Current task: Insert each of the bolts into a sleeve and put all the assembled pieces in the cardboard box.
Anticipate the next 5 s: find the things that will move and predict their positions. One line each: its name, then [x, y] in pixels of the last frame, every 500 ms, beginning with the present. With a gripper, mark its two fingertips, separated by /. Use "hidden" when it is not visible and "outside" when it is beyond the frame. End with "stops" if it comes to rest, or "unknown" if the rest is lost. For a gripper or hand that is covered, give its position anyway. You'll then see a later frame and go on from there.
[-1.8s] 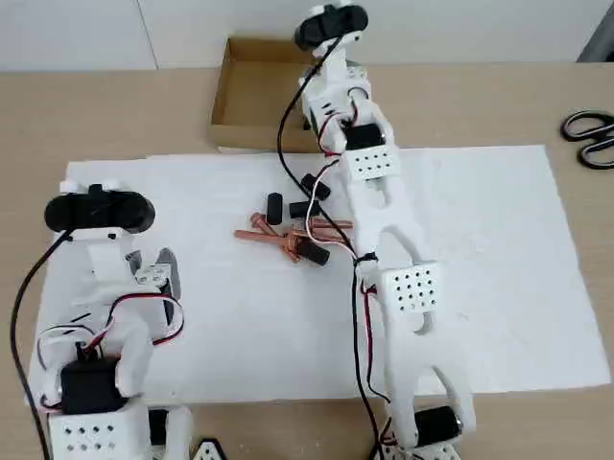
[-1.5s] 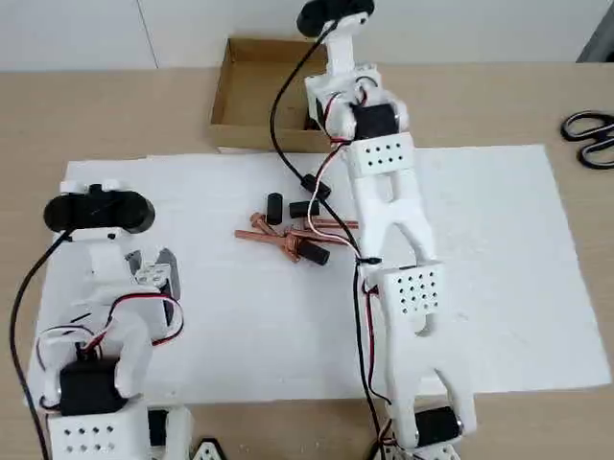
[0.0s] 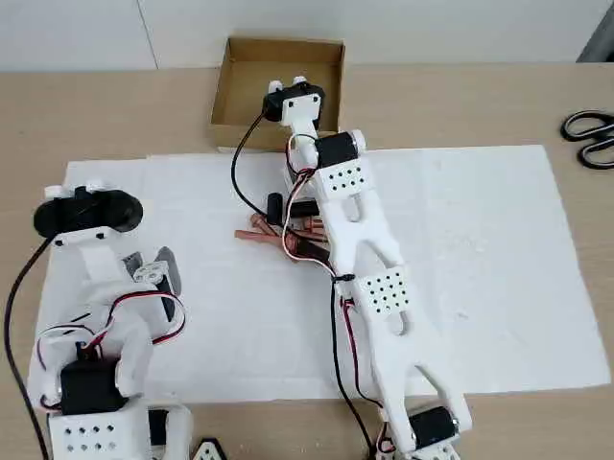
black sleeve: hidden [319, 192] [328, 178] hidden [404, 172] [401, 205] [399, 238] [397, 252] [396, 254] [394, 255] [402, 248]
right gripper: [296, 192]/[323, 184] [309, 194]/[327, 186] [318, 176]/[337, 172] [348, 143]/[368, 140] [393, 167]/[414, 167] [391, 200]/[412, 199] [389, 234]/[410, 232] [388, 248]/[408, 246] [386, 250]/[406, 248] [384, 252]/[405, 249] [392, 245]/[412, 243]

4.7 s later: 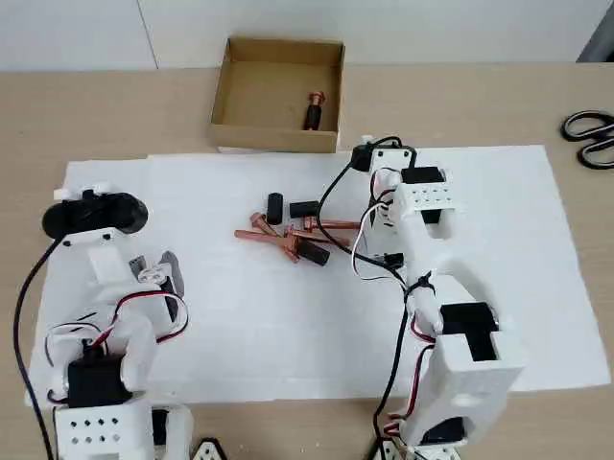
black sleeve: [393, 256] [407, 243] [421, 231] [437, 235] [444, 237] stops
left gripper: [141, 255]/[168, 252] [149, 248]/[180, 246] [156, 241]/[192, 240] [200, 210]/[232, 215] [218, 195]/[250, 202] [234, 205]/[258, 218] [251, 219]/[266, 239] [262, 227]/[272, 252] [266, 228]/[275, 251] [269, 228]/[278, 250] [270, 227]/[279, 249]
right gripper: [384, 253]/[404, 250] [398, 240]/[418, 239] [412, 227]/[432, 227] [428, 230]/[448, 231] [435, 232]/[455, 233] stops

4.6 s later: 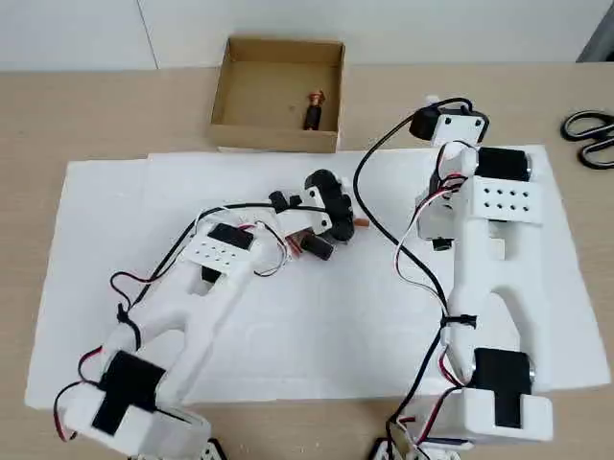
left gripper: [270, 228]/[278, 250] [271, 227]/[280, 249] [272, 225]/[281, 248] [274, 229]/[282, 250] [275, 231]/[282, 247] [275, 230]/[282, 246] [270, 222]/[280, 244] [272, 227]/[283, 246] [275, 229]/[285, 244] [276, 227]/[286, 238] [268, 228]/[279, 236]

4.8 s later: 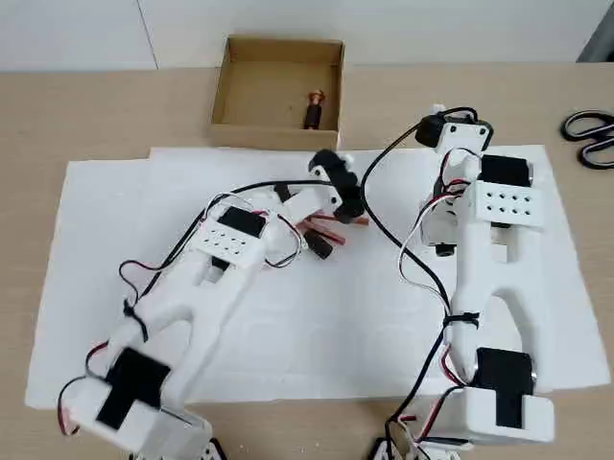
black sleeve: [445, 244] [445, 244] [445, 244] [445, 244] [445, 244] hidden hidden [469, 257] [445, 274] [391, 265] [338, 255]
copper bolt: hidden hidden [228, 264] [230, 265] [232, 266] [230, 247] [222, 230] [194, 206] [180, 183] [199, 169] [219, 156]
left gripper: [276, 225]/[287, 235] [255, 232]/[267, 238] [234, 239]/[247, 242] [227, 242]/[240, 244] [229, 242]/[243, 244] [227, 220]/[241, 222] [221, 200]/[235, 202] [191, 174]/[208, 176] [175, 154]/[193, 155] [192, 152]/[213, 153] [209, 150]/[232, 152]
right gripper: [436, 240]/[456, 241] [436, 240]/[456, 241] [436, 240]/[456, 241] [436, 240]/[456, 241] [436, 240]/[456, 241] [446, 228]/[468, 228] [455, 231]/[479, 230] [455, 255]/[481, 253] [431, 266]/[456, 264] [378, 262]/[402, 254] [325, 257]/[348, 245]

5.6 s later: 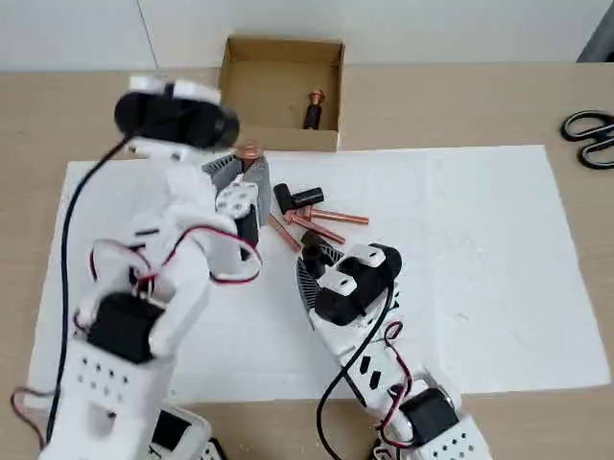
copper bolt: [248, 161] [274, 196] [274, 187] [292, 202] [295, 208] [295, 216] [295, 225] [295, 234] [297, 240] [304, 252] [312, 255]
left gripper: [238, 156]/[261, 158] [265, 194]/[286, 197] [265, 182]/[287, 184] [281, 197]/[305, 201] [286, 205]/[308, 208] [285, 212]/[308, 215] [285, 222]/[308, 224] [286, 232]/[308, 233] [285, 238]/[308, 239] [280, 245]/[312, 251] [225, 231]/[266, 237]

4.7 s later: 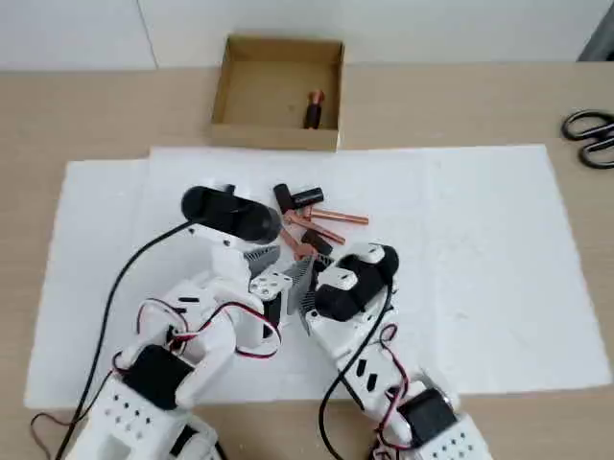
copper bolt: [307, 257] [316, 254] [367, 243] hidden hidden hidden hidden hidden hidden hidden hidden
left gripper: [277, 247]/[313, 256] [191, 219]/[235, 224] [135, 249]/[178, 244] [139, 257]/[179, 253] [143, 266]/[182, 262] [144, 269]/[183, 265] stops
right gripper: [301, 270]/[322, 257] [304, 263]/[330, 252] [357, 254]/[380, 244] [362, 166]/[385, 158] [316, 112]/[337, 105] [295, 99]/[315, 94] [291, 104]/[316, 99] [291, 110]/[320, 104] [293, 120]/[321, 113] [289, 140]/[317, 133] [278, 177]/[305, 168]

